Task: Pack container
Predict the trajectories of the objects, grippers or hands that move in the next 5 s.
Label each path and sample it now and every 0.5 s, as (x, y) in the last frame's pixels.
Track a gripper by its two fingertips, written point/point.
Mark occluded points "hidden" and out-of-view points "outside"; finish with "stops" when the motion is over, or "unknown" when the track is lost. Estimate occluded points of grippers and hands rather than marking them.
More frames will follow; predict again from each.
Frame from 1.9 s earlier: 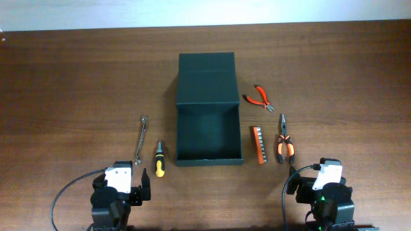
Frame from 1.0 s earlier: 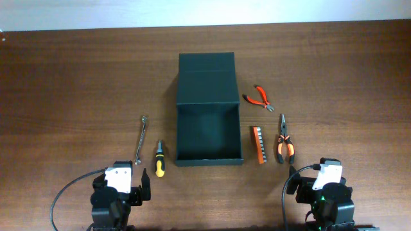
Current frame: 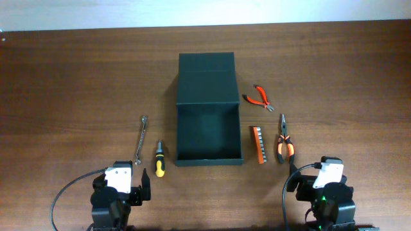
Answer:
orange and black long-nose pliers: (285, 140) (285, 140) (285, 140) (285, 140) (285, 140) (285, 140) (285, 140) (284, 139) (270, 130) (256, 120) (223, 126)
robot's right gripper: (292, 165)/(324, 168) (295, 141)/(330, 144) (284, 129)/(317, 130) (284, 140)/(315, 139) (285, 150)/(314, 150) (285, 153)/(312, 153) (289, 154)/(308, 155) (295, 153)/(302, 154) (299, 155)/(299, 155) (292, 128)/(292, 128) (231, 136)/(232, 135)

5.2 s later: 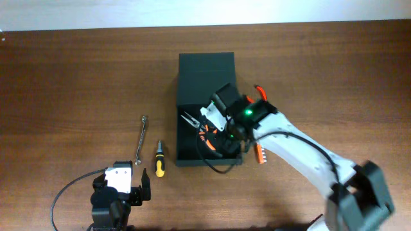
orange bit holder strip: (259, 144) (259, 144) (259, 144) (259, 144) (259, 144) (259, 144) (259, 144) (261, 145) (265, 144) (266, 140) (265, 125)
robot's right gripper: (225, 137)/(225, 137) (221, 141)/(223, 138) (217, 138)/(224, 131) (236, 123)/(257, 111) (255, 147)/(284, 144) (248, 149)/(274, 147) (254, 145)/(277, 145) (256, 147)/(279, 148) (264, 147)/(271, 147) (265, 148)/(270, 148) (262, 126)/(265, 126)

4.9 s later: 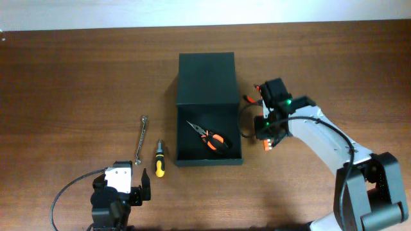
orange bit holder strip: (266, 132) (244, 122) (217, 138) (216, 141) stops
small red-handled cutters: (259, 99) (259, 99) (259, 99) (259, 99) (259, 99) (259, 99) (260, 100) (261, 100) (265, 101) (261, 95) (227, 110)
robot's right gripper: (262, 133)/(267, 133) (241, 114)/(246, 111) (211, 127)/(218, 121) (243, 106)/(273, 97) (267, 90)/(295, 90) (263, 90)/(289, 90) (258, 100)/(279, 98) (266, 100)/(272, 99) (270, 102)/(270, 102) (273, 92)/(273, 92) (230, 109)/(230, 109)

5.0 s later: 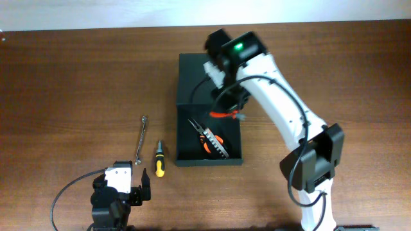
small red-handled cutters: (227, 110) (218, 130) (216, 130) (217, 133) (218, 136) stops
robot's left gripper: (112, 172)/(145, 171) (112, 172)/(145, 171) (112, 172)/(145, 171) (112, 172)/(145, 171) (112, 172)/(145, 171) (112, 172)/(145, 171) (112, 172)/(145, 171) (112, 172)/(145, 172) (108, 132)/(145, 137) (124, 105)/(155, 104) (132, 134)/(160, 129)
robot's right gripper: (230, 109)/(230, 109) (222, 128)/(222, 128) (216, 129)/(219, 126) (211, 132)/(231, 117) (236, 125)/(267, 105) (281, 172)/(316, 153) stops

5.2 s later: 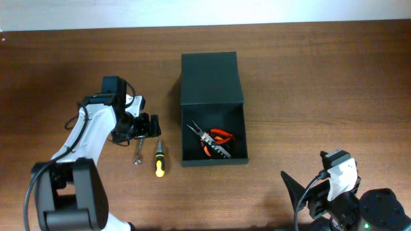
silver wrench: (141, 140) (141, 140) (141, 140) (141, 140) (140, 140) (140, 139) (142, 135) (160, 121) (197, 122) (216, 127) (218, 129)
robot's left gripper: (133, 138)/(160, 134) (129, 149)/(157, 145) (130, 152)/(158, 148) (130, 152)/(155, 148) (133, 154)/(152, 150) (141, 152)/(144, 151) (146, 147)/(146, 147) (159, 121)/(160, 121) (215, 120)/(215, 120) (227, 130)/(227, 130) (223, 133)/(224, 133)

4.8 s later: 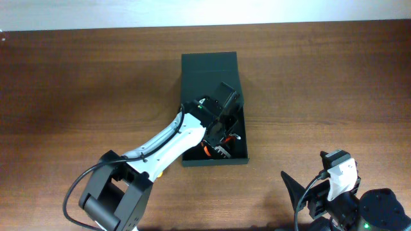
yellow and black screwdriver: (159, 159) (159, 159) (159, 159) (159, 159) (159, 159) (159, 159) (159, 159) (159, 158) (163, 152) (179, 134) (214, 119)
robot's left gripper: (226, 130)/(226, 130) (221, 137)/(225, 131) (214, 141)/(220, 134) (144, 163)/(173, 144) (132, 167)/(164, 157) (140, 160)/(170, 157) (146, 160)/(171, 158) (156, 160)/(163, 159) (158, 152)/(165, 151) (161, 130)/(168, 129) (212, 115)/(218, 112)

